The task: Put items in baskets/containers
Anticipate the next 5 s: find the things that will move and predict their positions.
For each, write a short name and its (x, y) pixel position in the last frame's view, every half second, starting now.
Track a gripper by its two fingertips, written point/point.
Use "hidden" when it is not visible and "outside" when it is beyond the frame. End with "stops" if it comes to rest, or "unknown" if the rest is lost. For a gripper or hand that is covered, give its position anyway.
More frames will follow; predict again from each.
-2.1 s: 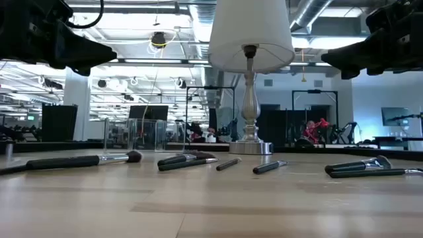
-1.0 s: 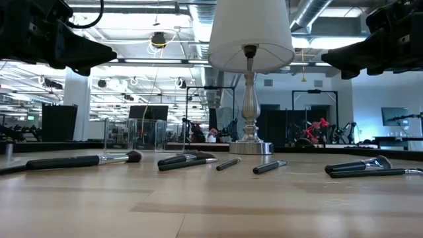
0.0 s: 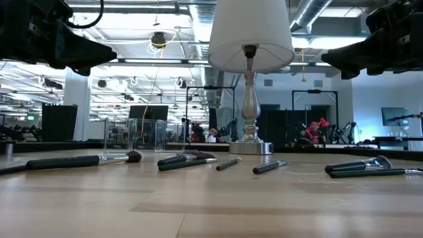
angled makeup brush with black handle: (359, 165) (359, 165) (359, 165) (359, 165) (359, 165) (359, 165) (359, 165) (352, 165) (322, 157) (257, 103) (208, 78)
robot's left gripper: (115, 55)/(111, 51) (115, 55)/(111, 51) (115, 55)/(111, 51) (115, 52)/(111, 47) (123, 43)/(122, 38) (126, 49)/(126, 45) (126, 42)/(126, 37) (126, 41)/(126, 36) (128, 37)/(125, 29) (169, 58)/(168, 52) (173, 77)/(172, 70)
robot's right gripper: (327, 56)/(321, 60) (327, 56)/(321, 60) (327, 56)/(321, 60) (327, 53)/(321, 58) (322, 41)/(317, 47) (340, 78)/(331, 90) (372, 130)/(342, 136) (362, 185)/(344, 182) (332, 168)/(328, 167) (237, 92)/(235, 91) (189, 100)/(187, 99)

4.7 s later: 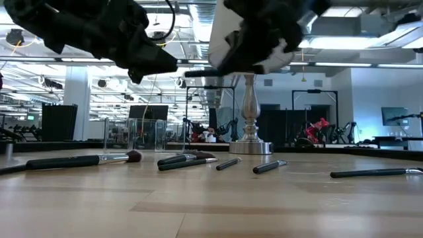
angled makeup brush with black handle: (225, 71) (197, 82) (174, 91) (174, 91) (169, 57) (162, 18) (162, 16) (162, 16) (163, 16) (172, 34) (183, 72)
robot's left gripper: (176, 69)/(176, 64) (170, 84)/(165, 69) (164, 112)/(159, 97) (163, 104)/(162, 101) (168, 79)/(167, 77) (156, 28)/(155, 25) (158, 34)/(157, 31) (158, 34)/(157, 32) (158, 35)/(157, 32) (158, 46)/(156, 42) (156, 56)/(157, 52)
robot's right gripper: (216, 75)/(215, 76) (177, 102)/(176, 101) (170, 94)/(168, 93) (170, 95)/(168, 93) (186, 47)/(182, 39) (209, 29)/(210, 31) (167, 12)/(169, 17) outside outside (167, 18)/(167, 18) (186, 62)/(186, 62)

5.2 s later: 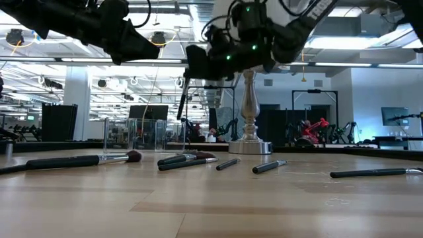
angled makeup brush with black handle: (185, 89) (181, 100) (177, 110) (172, 120) (169, 128) stops
robot's left gripper: (156, 55)/(158, 51) (157, 54)/(158, 50) (157, 52)/(159, 48) (157, 52)/(159, 47) (158, 51)/(159, 47) (158, 51)/(159, 46) (158, 50)/(159, 46) (158, 50)/(159, 45) (159, 47)/(160, 42) (161, 40)/(160, 33) (161, 39)/(160, 32)
robot's right gripper: (183, 74)/(183, 74) (177, 86)/(177, 86) (178, 91)/(182, 92) (164, 81)/(171, 83) (155, 19)/(162, 26) (163, 40)/(169, 49) (171, 53)/(176, 61) (175, 64)/(179, 71) (203, 42)/(204, 49) (328, 32)/(314, 42) (375, 111)/(355, 115)

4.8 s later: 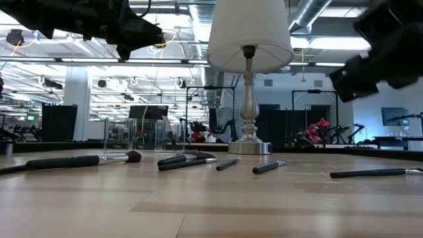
long slim black makeup brush: (378, 173) (378, 173) (375, 173) (304, 160) (230, 125) (206, 102) (204, 98) (190, 89) (167, 13) (165, 16) (163, 18)
robot's left gripper: (161, 39)/(160, 32) (161, 39)/(160, 32) (161, 38)/(160, 29) (183, 68)/(181, 59) (187, 112)/(186, 102) (186, 111)/(183, 99) (186, 109)/(184, 101) (188, 101)/(188, 100) (165, 17)/(165, 16) (155, 35)/(154, 34) (153, 31)/(153, 30)
robot's right gripper: (353, 82)/(337, 89) (394, 154)/(370, 153) (365, 192)/(362, 190) (282, 149)/(282, 149) (210, 125)/(210, 125) (194, 102)/(193, 102) (192, 101)/(192, 100) (177, 60)/(177, 59) outside (198, 24)/(199, 26) (165, 5)/(167, 15)

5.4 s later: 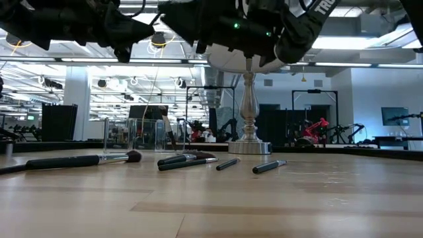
long slim black makeup brush: (159, 16) (157, 5) (158, 6) (159, 7) (160, 8) (164, 34) (161, 62) (152, 90) (143, 119) (143, 124) (143, 129)
robot's left gripper: (152, 30)/(152, 29) (151, 25)/(150, 24) (153, 30)/(153, 29) (152, 24)/(152, 23) (154, 32)/(153, 30) (160, 53)/(159, 47) (153, 56)/(156, 53) (137, 1)/outside (145, 16)/(143, 10) (147, 19)/(145, 14) (146, 17)/(143, 10)
robot's right gripper: (158, 11)/(160, 21) outside/(167, 9) outside outside outside (156, 22)/(156, 22) (164, 43)/(165, 43) (144, 73)/(145, 74) (139, 102)/(141, 102) (138, 92)/(144, 92) (198, 4)/(200, 8)

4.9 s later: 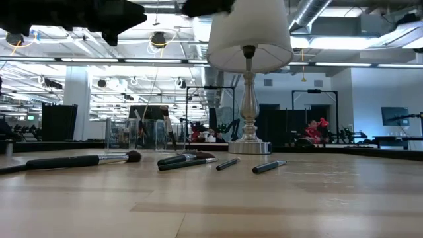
small-tipped black makeup brush: (270, 167) (270, 167) (270, 167) (263, 166) (255, 166) (245, 157) (231, 139) (218, 122) (212, 119) (207, 115) (205, 113)
robot's left gripper: (146, 17)/(143, 11) (174, 31)/(171, 23) (176, 28)/(172, 19) (176, 24)/(172, 15) (176, 24)/(172, 15) (181, 22)/(178, 13) (198, 77)/(197, 67) (203, 107)/(200, 84) (202, 115)/(201, 97) (196, 123)/(197, 109) (198, 118)/(198, 116)
robot's right gripper: (183, 14)/(186, 17) (257, 24)/(251, 30) (280, 121)/(267, 124) (271, 162)/(259, 161) (279, 186)/(266, 185) (261, 182)/(258, 182) (241, 148)/(240, 148) (211, 121)/(210, 121) (210, 120)/(209, 120) (205, 115)/(205, 115) (203, 112)/(202, 111)

